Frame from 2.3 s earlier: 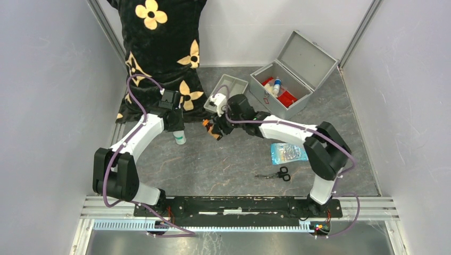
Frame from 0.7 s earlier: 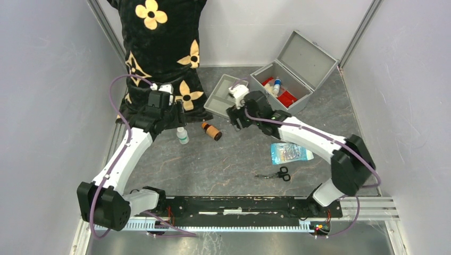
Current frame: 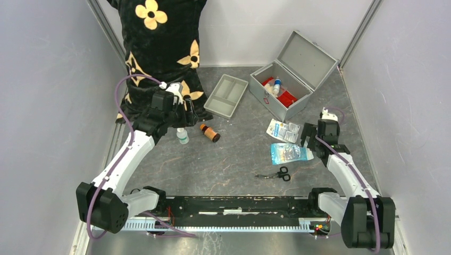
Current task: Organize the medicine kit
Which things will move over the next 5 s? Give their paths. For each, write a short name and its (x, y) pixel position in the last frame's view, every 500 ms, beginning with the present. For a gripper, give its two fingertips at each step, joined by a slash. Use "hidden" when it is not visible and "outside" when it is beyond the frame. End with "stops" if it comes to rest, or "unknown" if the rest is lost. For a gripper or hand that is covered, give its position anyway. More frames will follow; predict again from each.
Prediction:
blue and white pouch: (291, 153) (288, 155) (284, 152) (276, 146) (270, 145) (269, 147) (269, 147) (269, 144) (272, 110) (275, 72) (288, 91)
robot's right gripper: (302, 141)/(321, 145) (299, 146)/(309, 149) (300, 144)/(300, 144) (292, 131)/(292, 131) (280, 100)/(281, 100) (281, 141)/(296, 142) (277, 148)/(289, 150) (280, 150)/(280, 150) (275, 120)/(275, 120) (287, 75)/(287, 75) (293, 80)/(303, 80)

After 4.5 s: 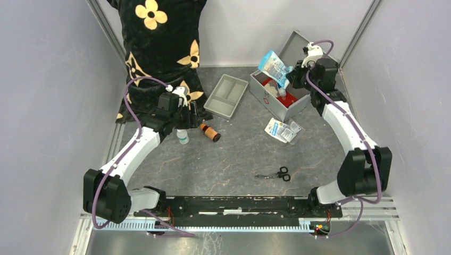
blue and white pouch: (276, 69) (288, 91) (292, 91) stops
white gauze packet: (278, 130) (278, 130) (278, 130) (278, 130) (278, 130) (278, 130) (273, 129) (266, 128) (258, 127) stops
clear bag of small sachets: (292, 132) (292, 132) (292, 132) (291, 132) (291, 132) (295, 135) (291, 136) (284, 137) (277, 144) stops
robot's right gripper: (288, 75)/(288, 75) (293, 81)/(303, 81) (293, 117)/(306, 119) (287, 126)/(301, 131) (284, 130)/(299, 135) (291, 129)/(303, 132) (285, 131)/(298, 133) (278, 136)/(285, 135) (271, 142)/(282, 139) (265, 130)/(277, 127) (260, 126)/(272, 123)

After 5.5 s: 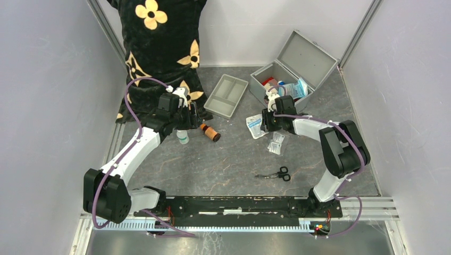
blue and white pouch: (292, 91) (292, 91) (291, 92) (291, 92) (291, 93) (290, 94) hidden hidden hidden (304, 105) (304, 105)
white gauze packet: (257, 126) (265, 108) (273, 89) (280, 77) (283, 91) hidden hidden (288, 102) stops
grey metal first aid case: (293, 76) (293, 76) (293, 76) (293, 76) (293, 76) (293, 76) (296, 80) (304, 88) stops
robot's right gripper: (262, 128)/(266, 127) (261, 117)/(261, 117) (273, 82)/(273, 82) (286, 75)/(292, 73) (276, 83)/(285, 79) (267, 96)/(275, 92) (278, 107)/(279, 107) (287, 116)/(294, 113) (267, 112)/(273, 109) (240, 117)/(245, 114) (221, 102)/(223, 101)

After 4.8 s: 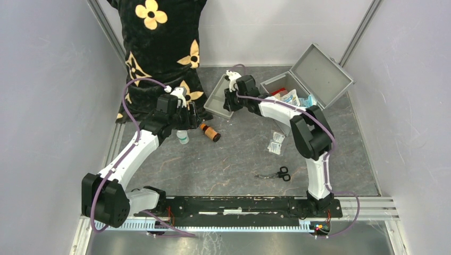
grey divided tray: (226, 96) (226, 97) (240, 118) (245, 127) stops
black-handled scissors: (276, 175) (276, 175) (276, 175) (273, 175) (268, 175) (263, 174) (258, 174) (253, 174) (248, 174) stops
robot's left gripper: (189, 122)/(201, 122) (189, 122)/(201, 122) (188, 122)/(201, 122) (188, 122)/(201, 122) (196, 125)/(209, 126) (204, 132)/(216, 133) (207, 143)/(219, 144) (223, 163)/(234, 169) (232, 169)/(242, 179) (235, 173)/(240, 179) (238, 175)/(242, 179)
robot's right gripper: (225, 107)/(227, 105) (224, 112)/(226, 111) (241, 142)/(243, 139) (267, 151)/(277, 144) (272, 169)/(282, 166) (265, 171)/(268, 169) (247, 162)/(247, 162) (250, 159)/(255, 157) (262, 161)/(267, 159) (266, 163)/(271, 161) (266, 163)/(271, 161)

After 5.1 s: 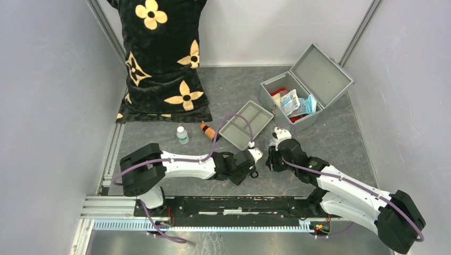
robot's right gripper: (266, 163)/(271, 161) (266, 163)/(271, 161) (266, 158)/(272, 157) (266, 158)/(272, 157) (266, 159)/(272, 158) (266, 159)/(272, 158) (266, 159)/(272, 158) (266, 159)/(273, 158) (266, 158)/(273, 157) (269, 156)/(276, 156) (270, 155)/(280, 156)

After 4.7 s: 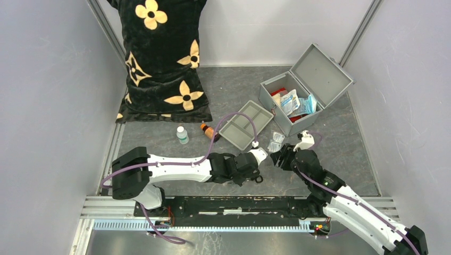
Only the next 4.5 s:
robot's left gripper: (243, 174)/(244, 175) (236, 175)/(243, 185) (238, 176)/(245, 187) (242, 181)/(244, 185) (244, 180)/(245, 182) (243, 178)/(244, 179) (242, 171)/(243, 173) (225, 154)/(232, 157) (203, 141)/(213, 141) (188, 138)/(198, 136)
robot's right gripper: (270, 155)/(280, 156) (269, 156)/(279, 157) (268, 156)/(279, 157) (268, 157)/(279, 157) (268, 157)/(279, 157) (268, 156)/(278, 157) (265, 156)/(276, 157) (258, 166)/(267, 159) (246, 182)/(249, 170) (244, 188)/(244, 176)

